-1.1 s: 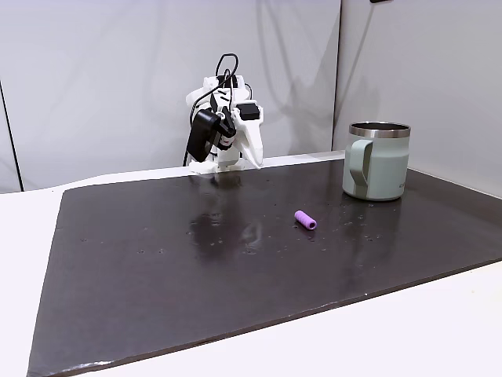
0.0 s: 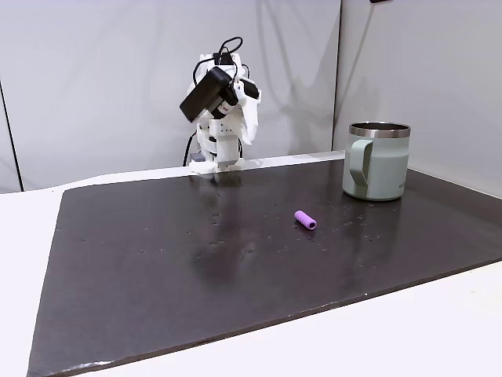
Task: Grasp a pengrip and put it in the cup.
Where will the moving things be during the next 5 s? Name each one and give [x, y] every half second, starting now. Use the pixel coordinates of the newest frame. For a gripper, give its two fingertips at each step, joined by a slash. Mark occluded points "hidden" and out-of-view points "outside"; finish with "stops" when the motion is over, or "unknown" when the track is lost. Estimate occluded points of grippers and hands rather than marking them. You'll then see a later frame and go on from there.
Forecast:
purple pengrip: [305, 220] [305, 220] [305, 220] [305, 220] [305, 220] [305, 220] [305, 220] [304, 221] [301, 211] [312, 153] [347, 98]
white robot gripper: [249, 145]/[252, 142] [242, 109]/[252, 103] [259, 117]/[273, 113] [274, 143]/[301, 140] [277, 177]/[311, 174] [282, 207]/[316, 203] [285, 225]/[318, 221] [290, 227]/[311, 223] [294, 217]/[305, 211] [307, 160]/[317, 152] [342, 104]/[353, 97]

